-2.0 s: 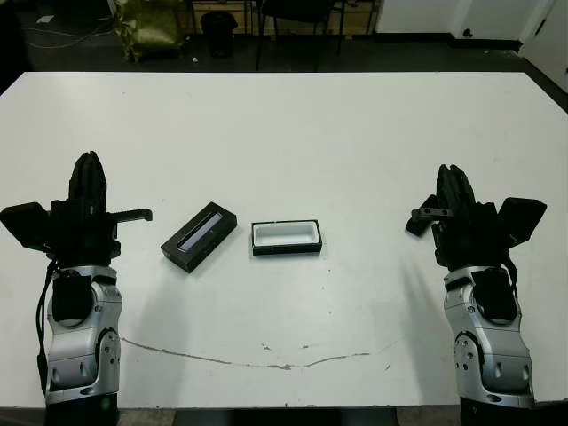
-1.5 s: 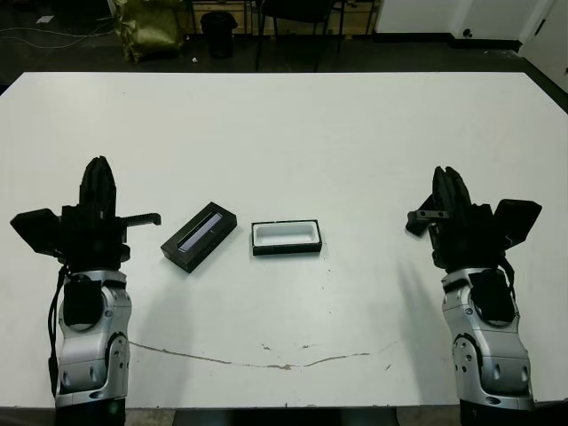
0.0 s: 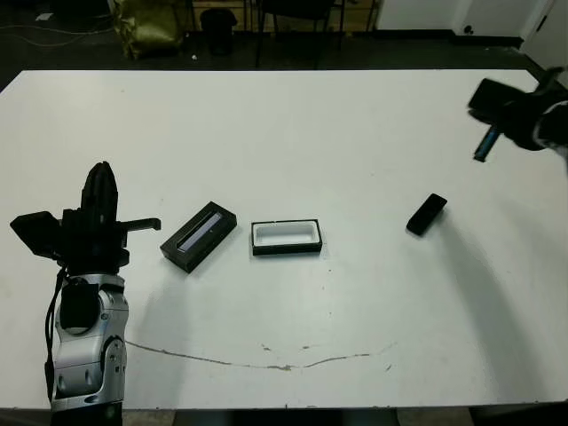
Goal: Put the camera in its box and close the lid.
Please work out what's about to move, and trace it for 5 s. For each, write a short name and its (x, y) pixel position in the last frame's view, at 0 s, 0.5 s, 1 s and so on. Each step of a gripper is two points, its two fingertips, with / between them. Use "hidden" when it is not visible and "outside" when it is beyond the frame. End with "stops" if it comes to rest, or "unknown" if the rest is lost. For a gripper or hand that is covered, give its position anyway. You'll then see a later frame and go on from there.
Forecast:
small black camera: (425, 215) (425, 215) (425, 215) (425, 215) (425, 216) (425, 218) (422, 220) (411, 226) (400, 231) (389, 236) (376, 240)
right gripper: (469, 112)/(474, 106) (444, 141)/(448, 134) (436, 170)/(440, 162) (434, 185)/(437, 178) (437, 194)/(440, 186) (440, 197)/(443, 189) (437, 201)/(440, 193) (424, 205)/(426, 197) (410, 209)/(412, 201) (394, 212)/(395, 205) (367, 212)/(368, 204)

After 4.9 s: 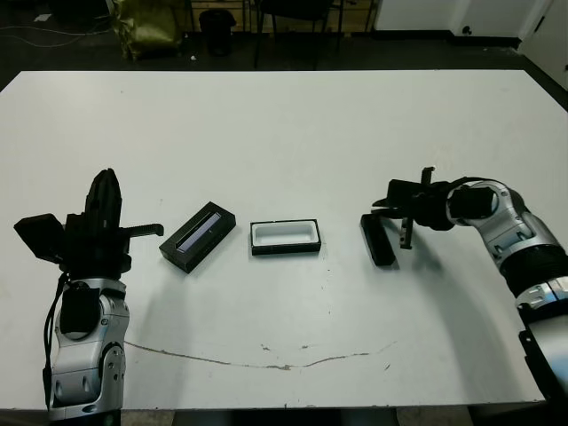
right gripper: (371, 212)/(372, 204) (351, 212)/(351, 204) (344, 216)/(346, 208) (372, 181)/(377, 174) (400, 146)/(407, 141) (401, 169)/(409, 164) (396, 206)/(404, 201) (380, 233)/(394, 221) (364, 257)/(392, 229) (357, 268)/(395, 231) (355, 272)/(396, 236)

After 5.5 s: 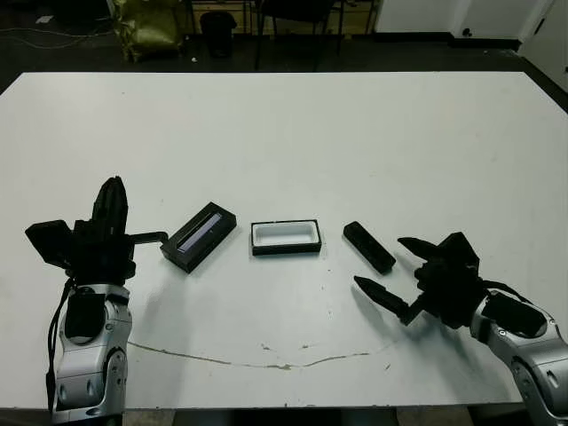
small black camera: (370, 247) (370, 247) (370, 247) (370, 247) (372, 244) (375, 226) (378, 193) (382, 159) (352, 170) (323, 190) (308, 204)
right gripper: (353, 276)/(398, 240) (352, 279)/(398, 244) (349, 279)/(393, 246) (360, 270)/(395, 250) (370, 263)/(397, 252) (378, 248)/(401, 238) (384, 215)/(406, 203) (389, 182)/(411, 168) (368, 188)/(382, 167) (344, 202)/(350, 180) (330, 213)/(333, 189)

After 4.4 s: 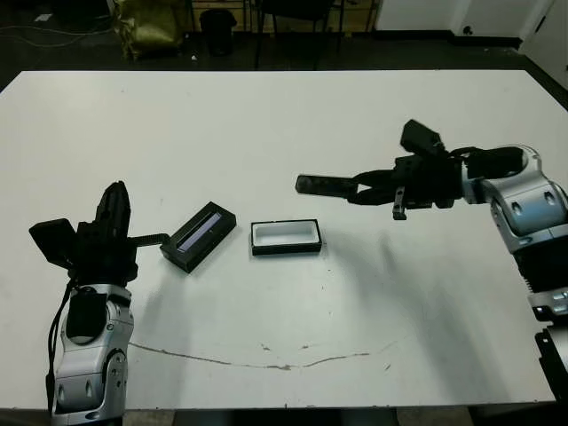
small black camera: (327, 186) (309, 202) (302, 208) (296, 214) (289, 220) (288, 224) (287, 228) (286, 232) stops
right gripper: (347, 200)/(354, 178) (331, 212)/(335, 188) (325, 217)/(328, 193) (318, 222)/(320, 199) (311, 227)/(313, 204) (311, 230)/(312, 207) (310, 234)/(311, 211) (309, 237)/(310, 214) (308, 239)/(307, 217) (305, 239)/(304, 217) (296, 241)/(293, 213)

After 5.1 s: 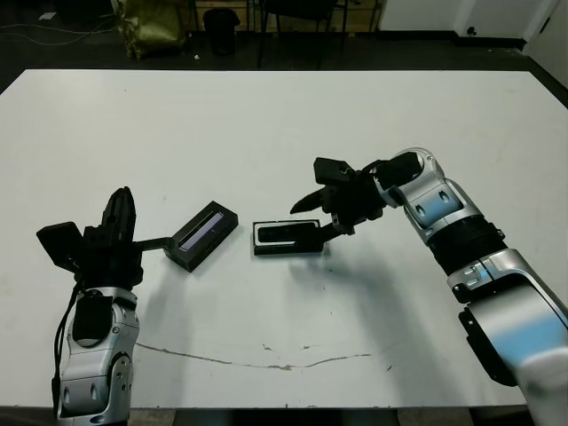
right gripper: (294, 241)/(290, 212) (296, 255)/(291, 199) (298, 189)/(316, 148) (301, 172)/(321, 147) (303, 188)/(312, 178) (301, 201)/(307, 194) (298, 213)/(304, 206) (296, 225)/(301, 218) (300, 227)/(305, 219) (328, 177)/(335, 170) (389, 174)/(397, 170)

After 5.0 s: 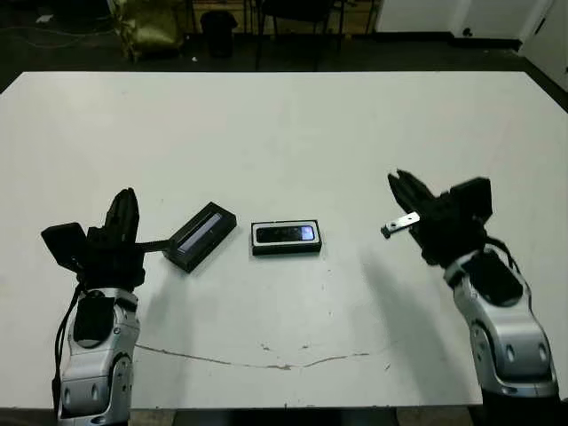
left gripper: (124, 189)/(131, 188) (125, 187)/(132, 187) (148, 204)/(168, 212) (164, 218)/(198, 235) (156, 226)/(206, 250) (156, 231)/(206, 252) (148, 215)/(202, 247) (150, 220)/(202, 252) (151, 223)/(201, 253) (155, 226)/(205, 254) (155, 227)/(204, 257)
right gripper: (389, 174)/(397, 170) (396, 201)/(406, 199) (397, 202)/(407, 199) (398, 202)/(408, 200) (398, 203)/(407, 201) (396, 205)/(406, 202) (394, 207)/(403, 205) (393, 209)/(402, 208) (392, 212)/(401, 211) stops

